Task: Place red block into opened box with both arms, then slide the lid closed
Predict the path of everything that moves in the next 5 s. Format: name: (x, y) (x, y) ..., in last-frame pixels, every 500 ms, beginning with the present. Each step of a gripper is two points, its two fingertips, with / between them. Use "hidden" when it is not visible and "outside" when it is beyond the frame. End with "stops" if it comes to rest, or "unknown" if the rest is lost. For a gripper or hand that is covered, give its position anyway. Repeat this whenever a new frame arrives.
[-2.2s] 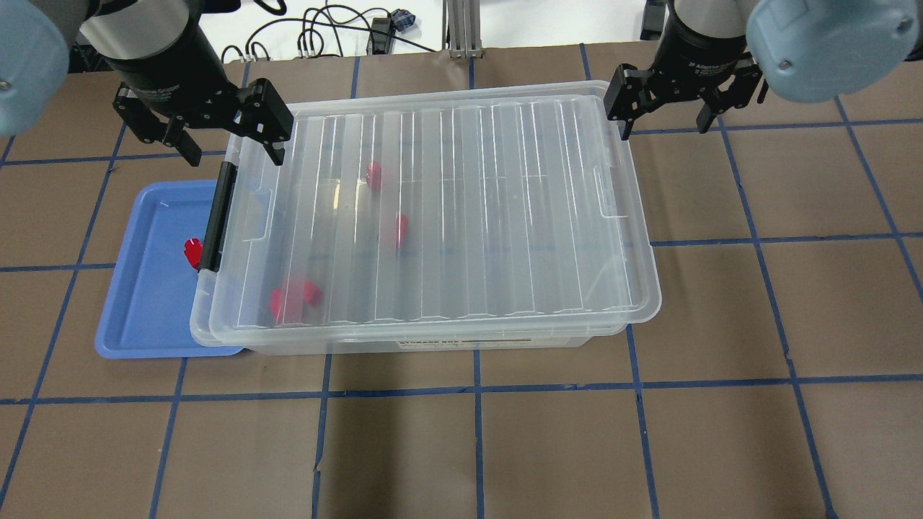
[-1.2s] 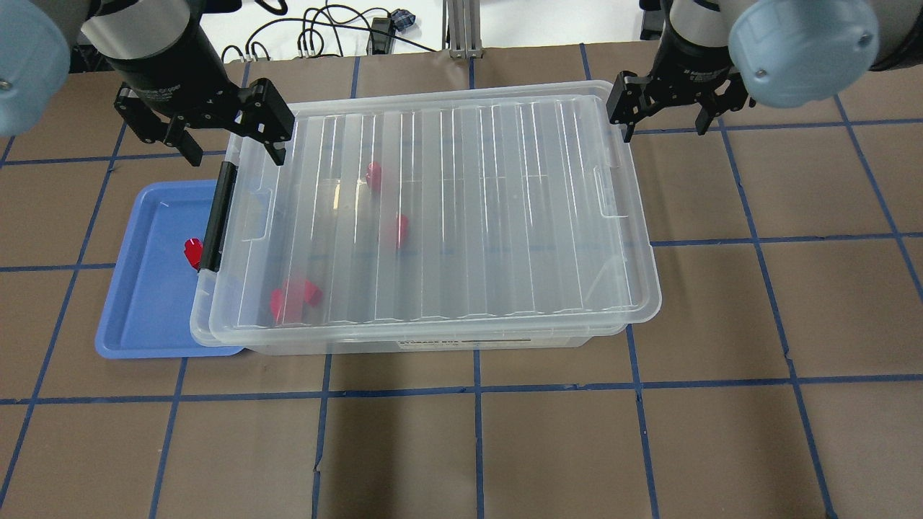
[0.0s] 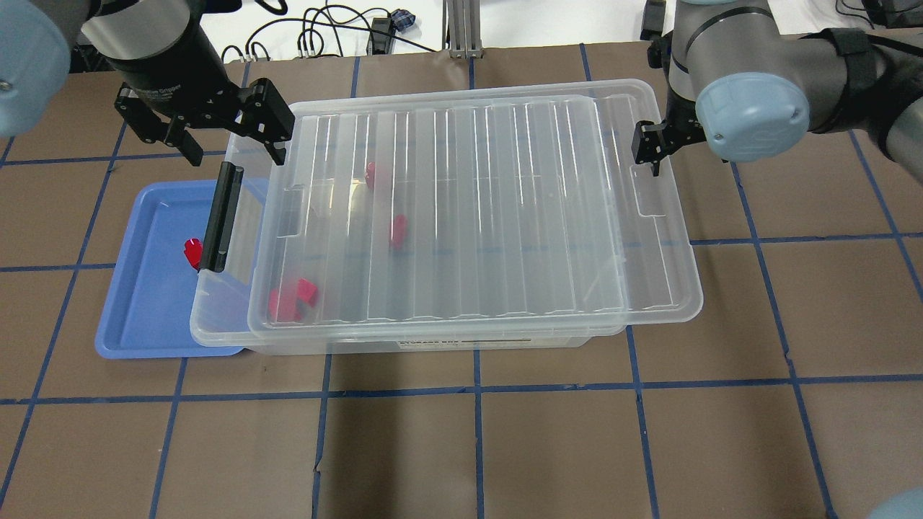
clear plastic lid: (473, 208) (515, 208) (558, 208) (565, 209) stops
red block: (195, 254) (195, 254) (195, 254) (195, 254) (195, 254) (195, 254) (195, 254) (195, 254) (195, 254) (192, 256) (174, 245)
robot's left gripper: (203, 160)/(279, 159) (202, 161)/(279, 160) (201, 161)/(278, 160) (182, 150)/(259, 149) (106, 146)/(180, 138) (104, 188)/(163, 173) (121, 234)/(173, 216) (149, 261)/(197, 239) (165, 266)/(210, 244) (179, 273)/(218, 252) (182, 265)/(199, 256)
robot's right gripper: (657, 168)/(721, 157) (722, 163)/(791, 153) (749, 169)/(819, 161) (756, 169)/(827, 162) (732, 134)/(805, 127) (655, 111)/(731, 111) (635, 121)/(711, 122) stops

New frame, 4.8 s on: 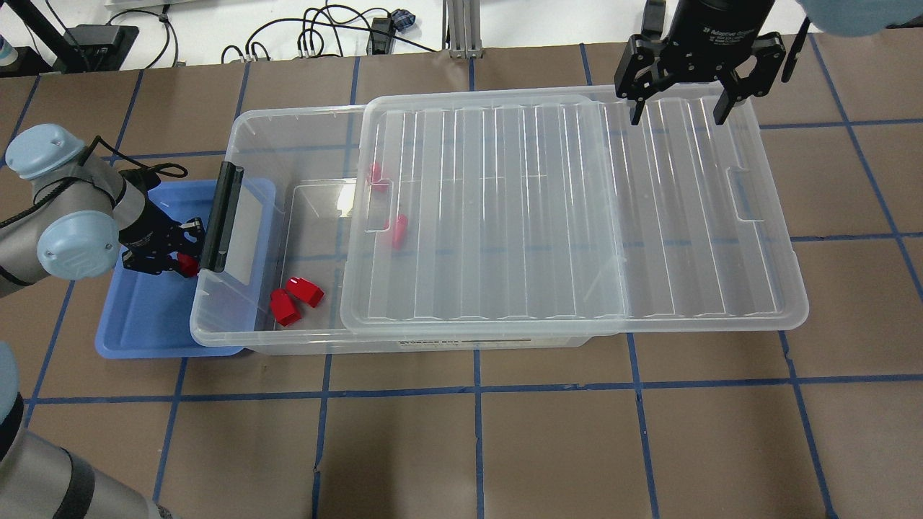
clear plastic lid: (565, 209) (565, 209) (565, 209) (565, 209) (565, 209) (565, 209) (565, 209) (565, 209) (565, 209) (565, 209) (540, 209)
red block: (186, 262) (155, 217) (158, 177) (236, 203) (267, 216) (286, 231) (300, 239) (307, 239) (316, 248) stops
robot's left gripper: (187, 273)/(208, 263) (156, 230)/(175, 221) (152, 191)/(175, 183) (235, 217)/(258, 212) (266, 226)/(287, 223) (283, 240)/(302, 236) (297, 249)/(315, 245) (306, 250)/(324, 247) (289, 222)/(330, 215) (258, 186)/(315, 176) (205, 162)/(279, 150)
robot's right gripper: (637, 119)/(714, 119) (636, 119)/(713, 120) (636, 120)/(713, 120) (636, 119)/(712, 120) (639, 112)/(716, 112) (698, 88)/(780, 93) (791, 90)/(874, 91) (820, 136)/(899, 138) (797, 184)/(868, 183) (789, 200)/(859, 199) (757, 203)/(823, 199)

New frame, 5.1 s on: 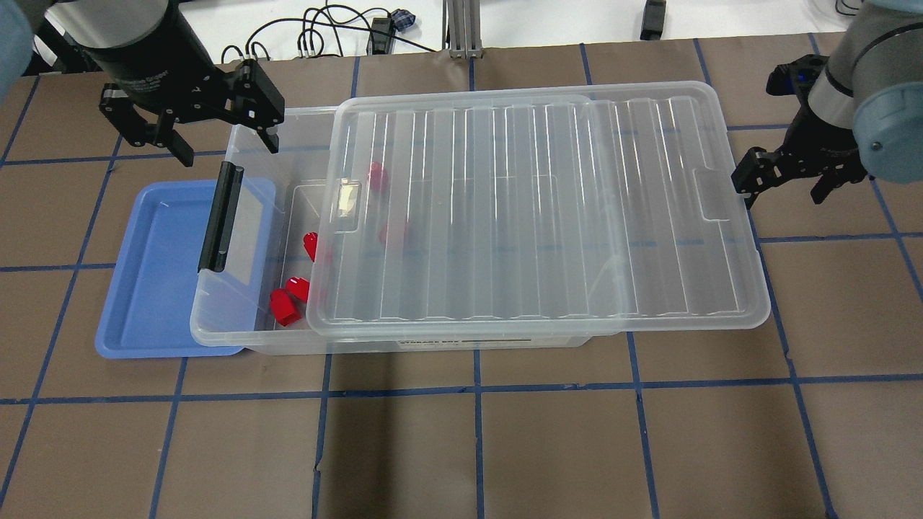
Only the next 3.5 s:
clear plastic lid: (532, 209) (486, 211) (451, 212) stops
robot's left gripper: (196, 161)/(274, 148) (189, 177)/(269, 164) (193, 175)/(271, 162) (190, 160)/(268, 148) (181, 144)/(258, 136) (191, 150)/(268, 142) (197, 155)/(272, 149) (197, 157)/(273, 150)
robot's right gripper: (746, 202)/(812, 198) (682, 199)/(744, 190) (641, 197)/(701, 185) (650, 179)/(712, 166) (636, 139)/(709, 133) (613, 122)/(691, 118) stops

